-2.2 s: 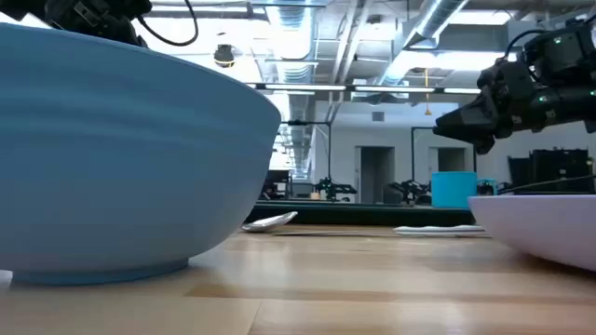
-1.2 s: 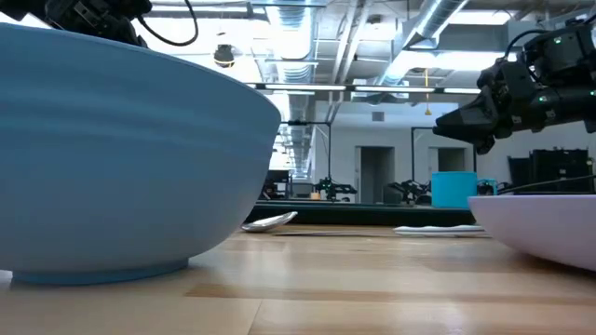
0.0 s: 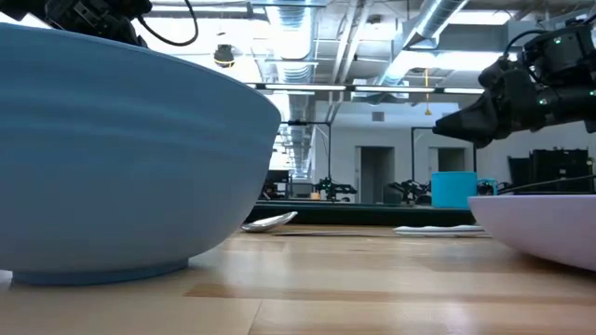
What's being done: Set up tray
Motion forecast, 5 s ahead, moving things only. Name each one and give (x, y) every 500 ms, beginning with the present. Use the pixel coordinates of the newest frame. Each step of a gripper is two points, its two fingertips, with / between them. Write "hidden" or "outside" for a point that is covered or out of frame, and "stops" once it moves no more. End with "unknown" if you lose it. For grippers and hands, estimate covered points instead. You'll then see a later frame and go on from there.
robot's left gripper: (169, 77)/(169, 77) (188, 55)/(188, 55) (205, 2)/(205, 2) outside stops
robot's right gripper: (437, 126)/(435, 131) (435, 77)/(431, 82) (444, 44)/(438, 49) (413, 28)/(414, 35) (435, 103)/(440, 103) (477, 151)/(480, 151) (483, 157)/(486, 158) (482, 158)/(489, 160) (488, 173)/(493, 173) stops

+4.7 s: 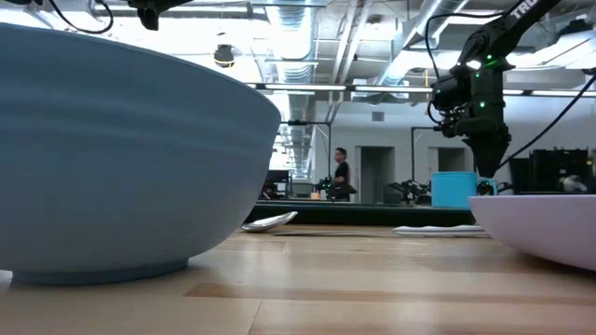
blue mug: (457, 190) (457, 190) (457, 190) (457, 190) (457, 190) (457, 190) (457, 190) (457, 190) (452, 184) (442, 171) (426, 164)
robot's right gripper: (485, 175)/(491, 176) (482, 175)/(490, 176) (485, 176)/(491, 177) (489, 186)/(494, 186) (487, 186)/(492, 185) (479, 185)/(482, 185) (480, 185)/(482, 185) (480, 185)/(481, 185) (480, 185)/(481, 185) (465, 165)/(466, 165) (440, 140)/(439, 140)

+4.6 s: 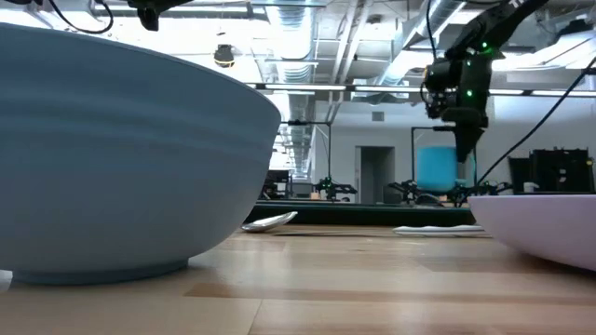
blue mug: (440, 168) (422, 162) (405, 156) (390, 175) (391, 185) stops
robot's right gripper: (460, 158)/(461, 158) (435, 138)/(435, 138) (429, 151)/(427, 150) (410, 166)/(409, 166) (411, 173)/(409, 173) (413, 175)/(412, 176) stops

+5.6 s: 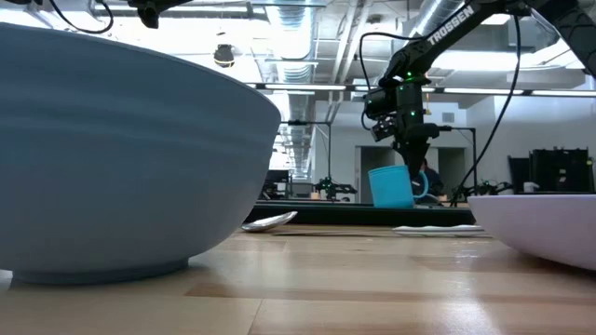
lilac plate: (573, 230) (573, 230) (573, 230) (573, 230) (573, 230) (573, 230) (573, 230) (573, 230) (574, 228) (581, 220) (587, 211)
robot's right gripper: (415, 176)/(413, 177) (415, 176)/(413, 177) (413, 176)/(410, 177) (424, 175)/(418, 175) (436, 162)/(431, 163) (452, 136)/(452, 141) (505, 169)/(496, 173) (536, 168)/(520, 174) outside/(578, 201) outside outside

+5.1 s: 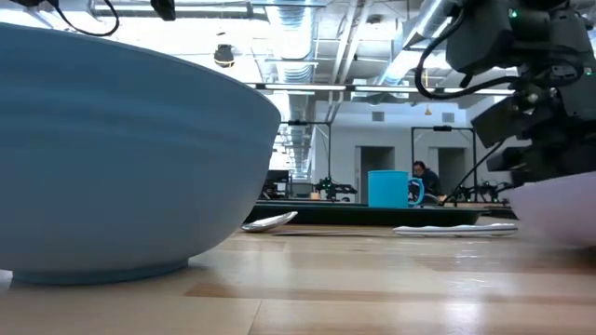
lilac plate: (589, 209) (569, 187) (524, 161) (442, 131) (397, 132) (378, 153) (360, 174) (352, 177) (353, 181) (348, 194) (346, 203)
robot's right gripper: outside (587, 207)/(586, 208) (442, 129)/(442, 129) (376, 94)/(376, 94) (330, 125)/(330, 125) (315, 150)/(315, 150) (311, 150)/(311, 150) (308, 149)/(308, 149) (311, 151)/(310, 151) (307, 150)/(305, 150) (313, 151)/(310, 151)

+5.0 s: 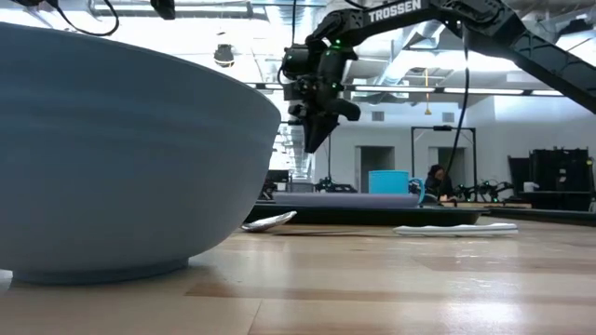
robot's right gripper: (313, 151)/(310, 151) (322, 124)/(322, 124) (351, 84)/(351, 84) (401, 82)/(401, 82) (332, 41)/(331, 48) (290, 78)/(283, 94) (261, 84)/(258, 98) (431, 131)/(416, 143) (484, 143)/(469, 147) (444, 69)/(426, 76) (439, 88)/(422, 94)

